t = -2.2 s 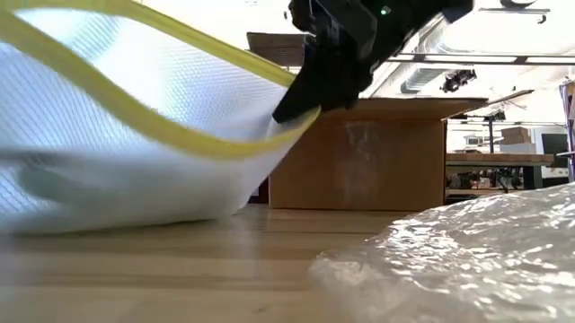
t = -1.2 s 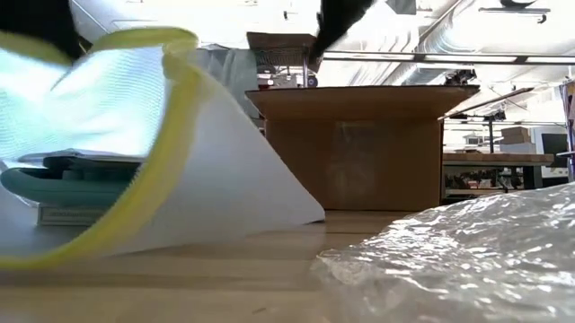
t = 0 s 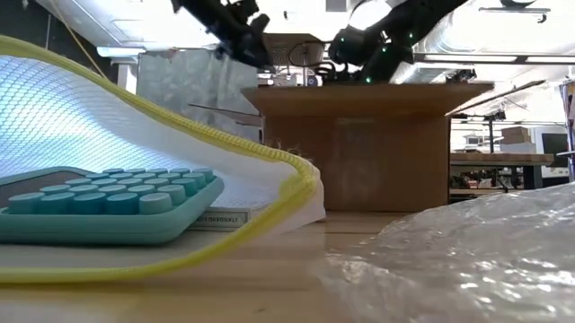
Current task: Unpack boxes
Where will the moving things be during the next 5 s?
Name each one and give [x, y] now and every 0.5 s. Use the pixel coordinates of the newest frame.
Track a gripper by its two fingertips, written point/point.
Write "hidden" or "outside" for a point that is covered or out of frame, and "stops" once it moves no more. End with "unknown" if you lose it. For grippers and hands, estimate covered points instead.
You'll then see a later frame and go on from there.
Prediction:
brown cardboard box: [357, 146] [352, 143] [348, 140] [356, 133] [374, 123] [382, 118] [388, 115] [388, 116] [368, 122] [368, 134] [379, 139]
round blue patterned tin: hidden hidden hidden hidden hidden hidden hidden hidden [354, 101] [360, 71] hidden
robot's left gripper: [263, 59]/[270, 57] [291, 97]/[299, 97] [291, 128]/[298, 129] [283, 103]/[283, 104] [282, 46]/[282, 46] [302, 30]/[302, 30] [303, 35]/[303, 35] [306, 35]/[306, 35] [286, 48]/[286, 48] [267, 104]/[268, 104] [270, 88]/[274, 81]
robot's right gripper: [329, 146]/[332, 147] [309, 140]/[312, 142] [306, 138]/[308, 140] [315, 94]/[319, 94] [352, 129]/[357, 129] [333, 153]/[339, 153] [325, 184]/[337, 175] [333, 198]/[344, 192] [335, 146]/[341, 144] [346, 53]/[349, 56] [349, 43]/[351, 46]

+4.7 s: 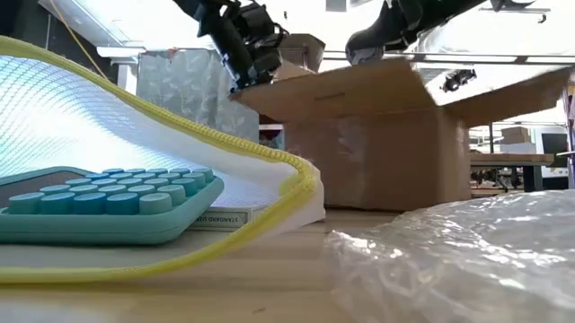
white mesh pouch with yellow zipper: [135, 170] [135, 170] [135, 170] [135, 170] [151, 157] [171, 148] [175, 187] [180, 160] [175, 172] stops
teal calculator: [101, 206] [101, 206] [101, 206] [101, 206] [97, 206] [121, 207] [121, 207] [133, 205] [164, 199] stops
white playing card box: [211, 217] [211, 217] [211, 217] [211, 217] hidden [235, 217] [235, 216] hidden [103, 215] [94, 216] [94, 216]
flat black glossy packet: hidden hidden hidden hidden hidden [4, 242] [7, 247] [117, 278] [220, 260] [207, 244] [206, 245]
round blue patterned tin: [364, 50] hidden hidden hidden hidden [223, 3] [218, 157] [262, 154] [301, 182] [310, 197] [316, 191]
clear bubble wrap: [469, 259] [469, 259] [469, 259] [469, 259] [469, 259] [469, 259] [469, 259] [467, 273] [476, 249] [472, 257] [472, 259]
robot's left gripper: [267, 112]/[270, 110] [252, 47]/[253, 41] outside outside outside [118, 36]/[118, 36] [143, 19]/[143, 19] [106, 5]/[106, 5] outside outside outside
robot's right gripper: [348, 47]/[349, 50] [345, 13]/[345, 19] outside outside outside outside [168, 159]/[187, 131] [214, 186]/[215, 137] [273, 198]/[276, 166] [297, 225]/[297, 170] [319, 218]/[316, 186]

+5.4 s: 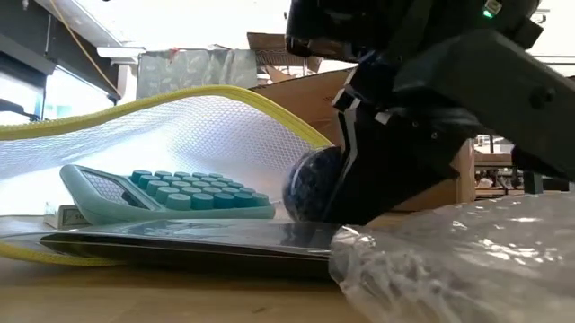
white mesh pouch with yellow zipper: [175, 172] [175, 172] [175, 172] [174, 176] [172, 182] [171, 184] [171, 184] [168, 185] [163, 188] [162, 188] [158, 190]
flat black glossy packet: [205, 246] [205, 246] [205, 246] [212, 244] [221, 241] [225, 240] [225, 240] [227, 240] [232, 239] [234, 239] [252, 237]
round blue patterned tin: [322, 187] [363, 195] [405, 203] [387, 203] [353, 201] [346, 201] [357, 202] [354, 203] [341, 203] [325, 202] [293, 200]
robot's right gripper: [317, 240]/[317, 238] [302, 140]/[302, 140] [526, 209]/[526, 209] [310, 166]/[310, 166] [441, 208]/[441, 208] [321, 177]/[321, 177] [432, 152]/[432, 152] [315, 183]/[315, 183] [318, 146]/[318, 146] [374, 241]/[374, 241] [271, 203]/[271, 203]

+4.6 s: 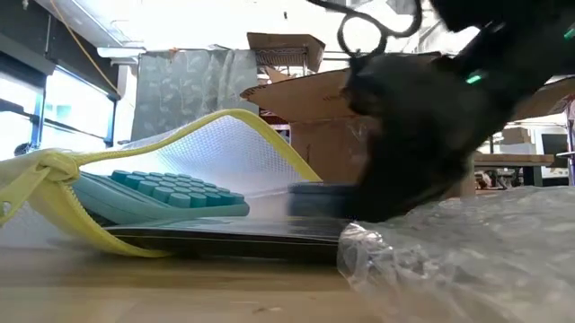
white mesh pouch with yellow zipper: [162, 188] [157, 190] [157, 190] [155, 190] [155, 190] [155, 190] [155, 190] [155, 190] [153, 188] [135, 157] [130, 148]
teal calculator: [153, 198] [155, 198] [155, 198] [155, 198] [155, 198] [155, 198] [155, 198] [154, 198] [151, 196] [121, 170] [146, 199]
white playing card box: [97, 218] hidden hidden hidden hidden hidden hidden hidden hidden [155, 209] hidden
flat black glossy packet: [234, 239] [256, 237] [256, 237] [272, 235] [279, 234] [279, 234] [279, 230] [280, 224] [265, 208] [153, 144] [139, 136]
round blue patterned tin: [322, 202] [286, 200] [283, 200] [245, 199] [230, 199] stops
robot's right gripper: [330, 239]/[330, 239] [257, 191]/[257, 191] [308, 191]/[308, 191] [241, 178]/[241, 178] [316, 117]/[316, 117] outside/[418, 69] [398, 228]/[359, 216] [377, 283]/[363, 256] [314, 230]/[317, 226] [218, 169]/[222, 166] [202, 158]/[202, 149]

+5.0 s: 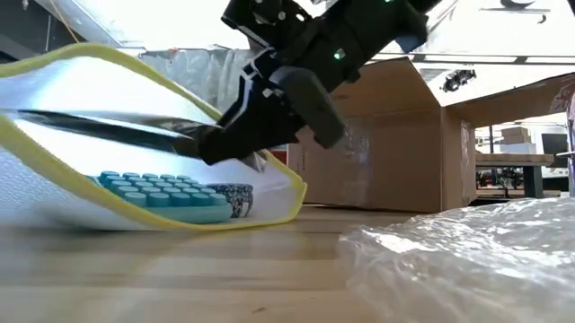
white mesh pouch with yellow zipper: [130, 148] [130, 148] [135, 158] [135, 162] [140, 175] [140, 181] [121, 167] [108, 160] [108, 161] [108, 167] [120, 160]
teal calculator: [146, 199] [144, 198] [146, 198] [146, 198] [139, 196] [131, 195] [90, 191] [76, 190] [76, 190] [85, 191] [102, 175]
flat black glossy packet: [139, 136] [112, 154] [126, 166] [148, 187] [186, 212] [174, 214] [81, 203] [54, 190] [54, 192] [60, 190] [85, 165]
round blue patterned tin: [228, 200] [226, 200] [215, 198] [214, 198] [215, 199] [212, 199] [199, 200] [190, 199] [190, 199] [184, 199] [199, 188]
robot's right gripper: [202, 158]/[202, 149] [164, 180]/[164, 163] [147, 157]/[166, 125] [155, 160]/[183, 138] [205, 128]/[219, 104] [324, 231]/[327, 222] [163, 215]/[163, 215] [133, 195]/[134, 195] [136, 198]/[137, 198] [146, 208]/[147, 208] [156, 198]/[157, 197]

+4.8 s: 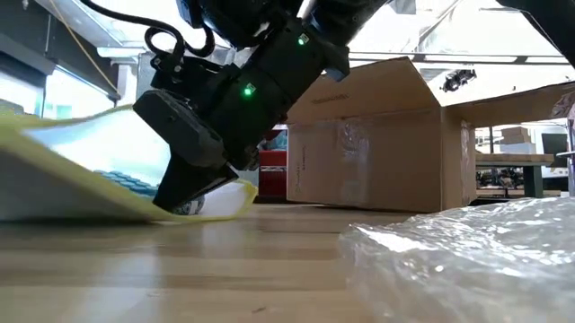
white mesh pouch with yellow zipper: [108, 170] [138, 143] [169, 116] [193, 95] [193, 100] [201, 106] [204, 110] [205, 113] [208, 115] [209, 118] [202, 122]
teal calculator: [90, 191] [120, 152] [151, 112] [177, 85] [184, 106] [190, 122] [180, 127] [166, 129] [155, 132] [150, 138] [121, 143]
white playing card box: hidden hidden hidden [107, 120] [112, 139] [127, 148] [121, 157] [109, 165] [99, 173] [96, 178] [75, 185]
flat black glossy packet: [63, 188] [117, 129] [172, 70] [218, 29] [229, 65] [248, 84] [245, 86] [236, 84] [229, 82] [223, 75] [198, 58]
round blue patterned tin: [180, 199] [227, 172] [275, 145] [309, 131] [289, 167] [294, 194] [296, 200] [297, 201] [299, 202] [298, 202] [286, 207]
robot's right gripper: [154, 210]/[154, 210] [163, 120]/[169, 120] outside outside outside outside outside outside outside outside outside

